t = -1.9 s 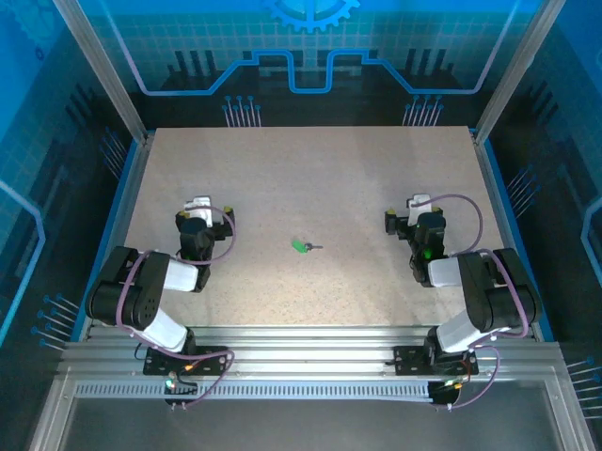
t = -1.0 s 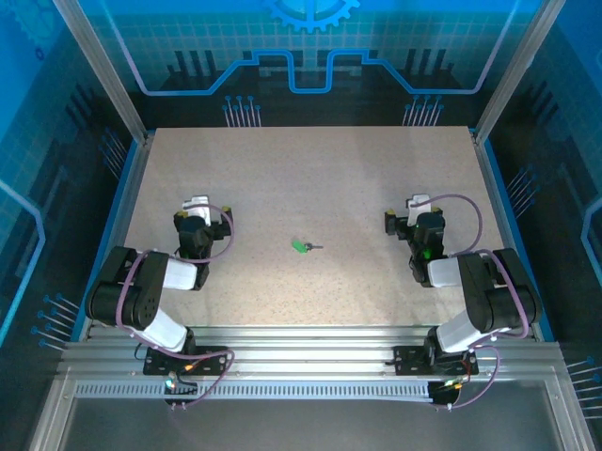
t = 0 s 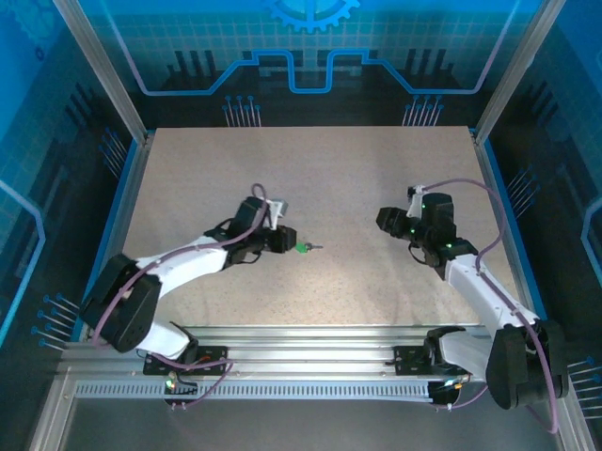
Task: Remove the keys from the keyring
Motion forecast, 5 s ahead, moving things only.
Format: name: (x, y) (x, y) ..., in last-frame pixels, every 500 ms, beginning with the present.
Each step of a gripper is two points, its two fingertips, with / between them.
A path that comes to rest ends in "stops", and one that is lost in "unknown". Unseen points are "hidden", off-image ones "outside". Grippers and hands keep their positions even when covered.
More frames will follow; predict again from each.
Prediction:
keyring with key and green tag: (305, 246) (305, 246) (305, 246) (305, 246) hidden hidden (326, 209) stops
robot's left gripper: (287, 235)/(294, 236) (307, 243)/(313, 246) (303, 247)/(309, 250) (305, 248)/(309, 251) (305, 245)/(305, 246) (321, 193)/(322, 193) (327, 202)/(327, 202) (326, 201)/(326, 201) (327, 201)/(327, 201) (327, 200)/(327, 201) (307, 187)/(318, 199)
robot's right gripper: (379, 213)/(390, 216) (371, 222)/(383, 225) (371, 222)/(383, 226) (370, 222)/(384, 226) (370, 222)/(383, 226) (349, 210)/(357, 208) (333, 204)/(336, 197) (330, 208)/(332, 200) (330, 205)/(334, 195) (331, 201)/(332, 199) (333, 198)/(333, 197)

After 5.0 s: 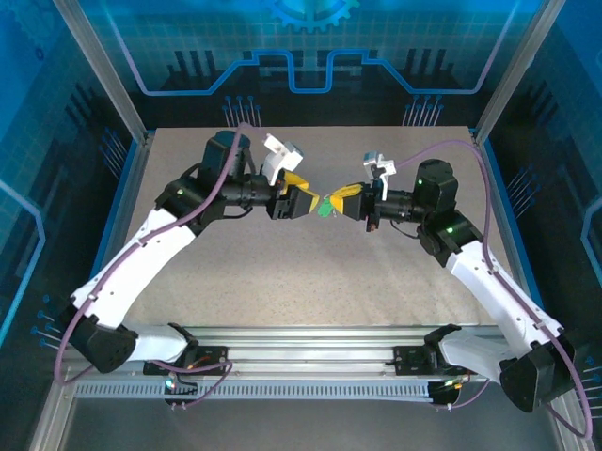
keyring with key and green tag: (327, 206) (328, 205) (329, 205) (329, 204) (326, 196) (325, 189) (324, 191) (323, 193) (323, 196) stops
robot's left gripper: (308, 187)/(318, 199) (318, 192)/(327, 205) (326, 202)/(327, 204) (326, 205)/(326, 205) (325, 198)/(325, 198) (323, 188)/(324, 188) (322, 194)/(322, 194) (323, 195)/(323, 195) (323, 197)/(323, 197) stops
robot's right gripper: (333, 198)/(333, 198) (333, 194)/(333, 193) (333, 192)/(333, 192) (336, 192)/(342, 181) (340, 200)/(347, 189) (345, 197)/(357, 188) (341, 195)/(348, 188) (325, 195)/(332, 187) (336, 184)/(340, 181) (345, 181)/(356, 174) (355, 195)/(368, 185)

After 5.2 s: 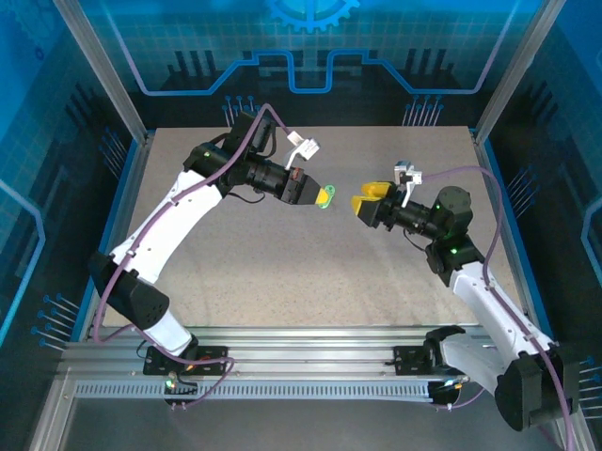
robot's left gripper: (326, 199)/(326, 199) (326, 200)/(326, 200) (326, 201)/(327, 201) (327, 201)/(327, 201) (327, 201)/(327, 201) (327, 200)/(327, 200) (327, 200)/(327, 200) (327, 200)/(327, 200) (326, 198)/(327, 198) (313, 208)/(317, 209) (288, 206)/(301, 214)
robot's right gripper: (353, 198)/(362, 188) (343, 207)/(347, 193) (337, 213)/(340, 195) (331, 209)/(331, 195) (334, 213)/(333, 200) (328, 215)/(327, 203) (330, 213)/(329, 203) (329, 210)/(329, 205) (328, 206)/(328, 205) (332, 192)/(332, 192) (331, 203)/(331, 203)

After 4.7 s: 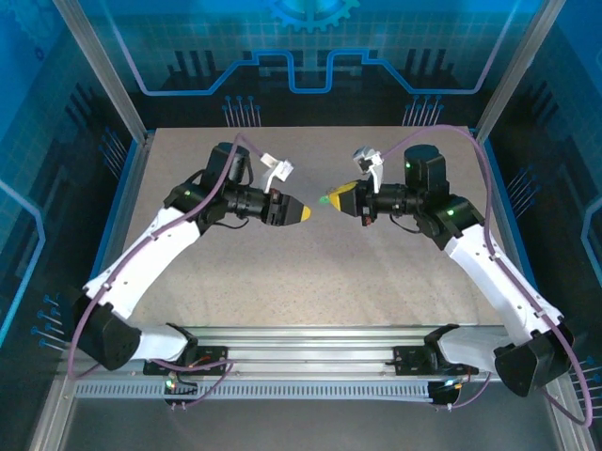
keyring with key and green tag: (326, 197) (329, 210) (324, 207) (321, 206) (321, 209) (322, 209) (325, 209) (326, 208) (323, 205) (320, 201) (319, 200)
robot's left gripper: (302, 210)/(309, 213) (289, 205)/(301, 218) (310, 205)/(318, 228) (309, 198)/(315, 209) (309, 199)/(313, 209) (317, 202)/(320, 208) (320, 203)/(321, 205) (318, 205)/(318, 205) (311, 214)/(311, 215) (306, 207)/(311, 217) (312, 198)/(317, 208)
robot's right gripper: (331, 197)/(332, 197) (329, 205)/(330, 205) (326, 206)/(326, 205) (324, 207)/(325, 207) (325, 205)/(325, 204) (324, 205)/(325, 204) (324, 204)/(324, 204) (324, 204)/(325, 204) (320, 202)/(321, 201) stops

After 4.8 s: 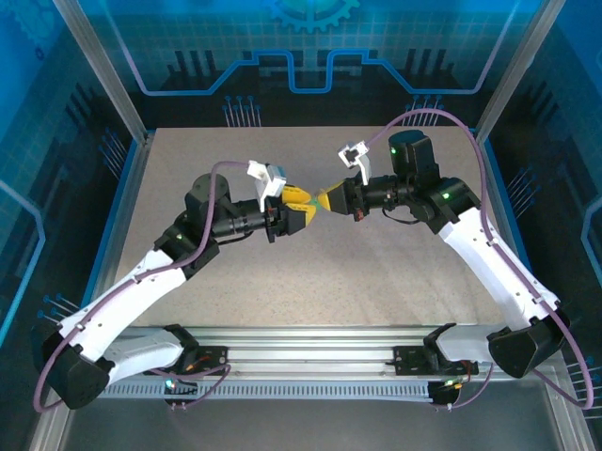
robot's left gripper: (310, 198)/(315, 208) (315, 197)/(319, 204) (317, 200)/(317, 200) (309, 202)/(309, 202) (305, 205)/(305, 206) (300, 208)/(307, 220) (306, 193)/(313, 205) (310, 194)/(314, 201) (311, 196)/(311, 197) (305, 201)/(305, 201) (302, 207)/(302, 208)

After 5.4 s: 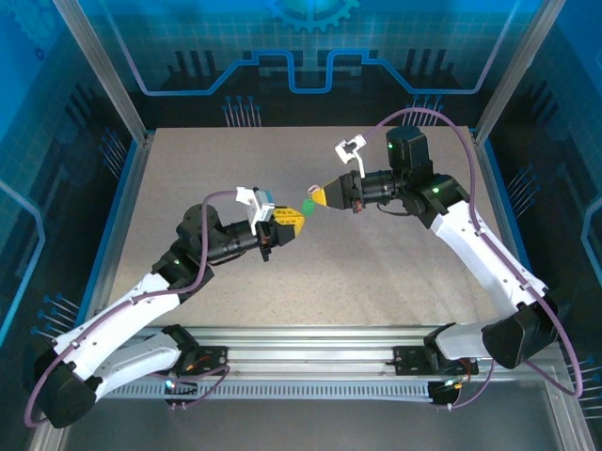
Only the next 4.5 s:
keyring with key and green tag: (310, 201) (312, 201) (312, 197) (311, 194) (310, 193) (310, 192) (311, 189) (312, 187) (314, 189) (316, 190)
robot's left gripper: (303, 216)/(304, 219) (292, 197)/(308, 223) (305, 185)/(317, 208) (311, 182)/(322, 202) (316, 188)/(321, 199) (316, 190)/(320, 197) (316, 186)/(320, 194) (318, 189)/(319, 190) (313, 188)/(314, 189) (311, 180)/(317, 191)

